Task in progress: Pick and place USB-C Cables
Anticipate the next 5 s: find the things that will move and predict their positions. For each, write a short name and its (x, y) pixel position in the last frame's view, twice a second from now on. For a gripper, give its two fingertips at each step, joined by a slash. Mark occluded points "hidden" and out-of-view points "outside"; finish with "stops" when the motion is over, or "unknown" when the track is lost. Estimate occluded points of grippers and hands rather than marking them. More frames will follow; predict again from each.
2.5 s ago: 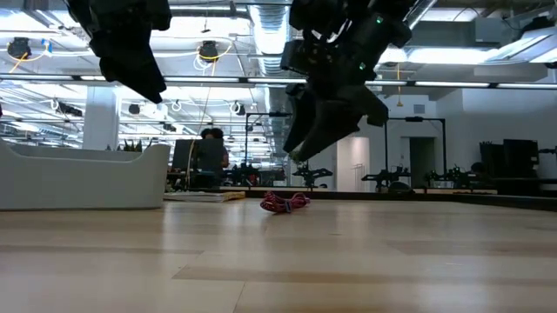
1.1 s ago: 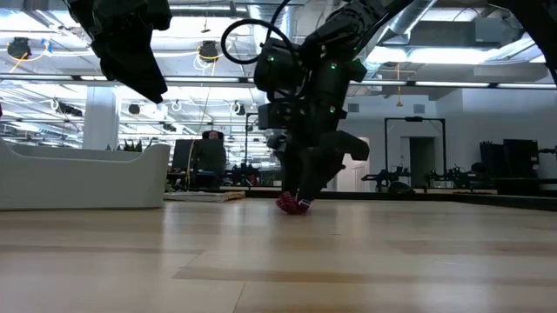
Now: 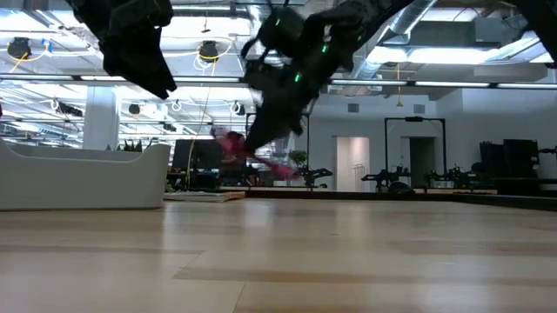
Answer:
red coiled USB-C cable: (252, 156) (264, 24) hidden hidden hidden hidden (239, 4) (209, 28) (180, 67) (153, 107) (122, 119)
robot's left gripper: (167, 97)/(174, 90) (209, 56)/(216, 43) outside outside outside outside outside (219, 44)/(219, 44) (158, 105)/(158, 105) (143, 129)/(143, 129) (105, 144)/(105, 144)
robot's right gripper: (247, 152)/(248, 152) (258, 21)/(258, 21) outside outside outside outside outside outside outside outside/(310, 11) (310, 7)/(315, 18)

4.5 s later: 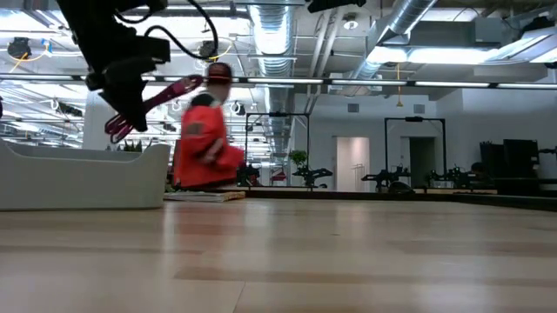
red coiled USB-C cable: (153, 107) (122, 119) (110, 122) (100, 129) (99, 142) (101, 153) hidden hidden hidden hidden hidden
robot's left gripper: (143, 129)/(143, 129) (105, 144)/(105, 144) (94, 143)/(94, 143) (89, 146)/(89, 146) (75, 179)/(75, 179) (73, 187)/(73, 187) (57, 204)/(57, 204) (65, 200)/(62, 204) (70, 199)/(67, 205) (83, 187)/(81, 192) (70, 165)/(67, 171)
robot's right gripper: outside/(310, 11) (310, 7)/(315, 18) (316, 15)/(322, 25) (319, 18)/(325, 29) (323, 17)/(328, 28) (323, 17)/(328, 28) (323, 17)/(328, 28) (324, 17)/(328, 28) (325, 18)/(329, 29) (322, 17)/(327, 28) (320, 25)/(326, 35)

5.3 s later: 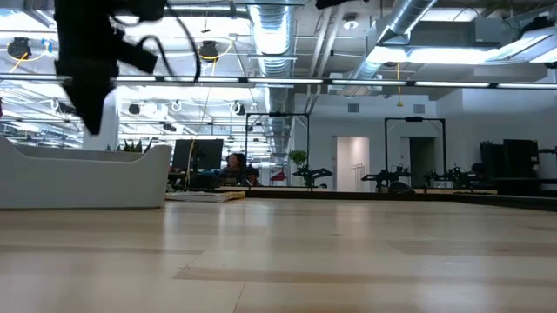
robot's left gripper: (93, 132)/(93, 136) (128, 44)/(131, 35) (127, 12)/outside (136, 42)/(136, 30) (127, 33)/(127, 19) (128, 80)/(129, 67) (131, 99)/(132, 86) (131, 99)/(131, 86) (131, 101)/(132, 90) (128, 17)/(117, 0) (118, 16)/outside
robot's right gripper: (315, 2)/(319, 12) outside outside outside (422, 10)/(419, 28) (414, 31)/(411, 48) (413, 67)/(411, 82) (412, 77)/(411, 92) (412, 78)/(411, 93) outside/(437, 1) (449, 3)/(438, 25)

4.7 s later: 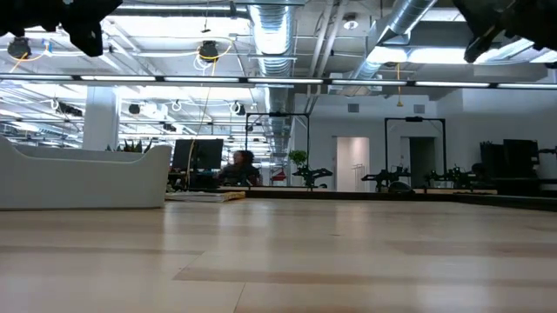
robot's left gripper: outside (120, 45)/(105, 30) (122, 49)/(106, 34) (117, 53)/(97, 38) (119, 55)/(101, 40) (115, 52)/(95, 34) stops
robot's right gripper: outside (440, 31)/(431, 51) (434, 64)/(427, 82) (441, 74)/(431, 90) (442, 76)/(431, 92) (436, 82)/(428, 95) (429, 89)/(424, 99) stops

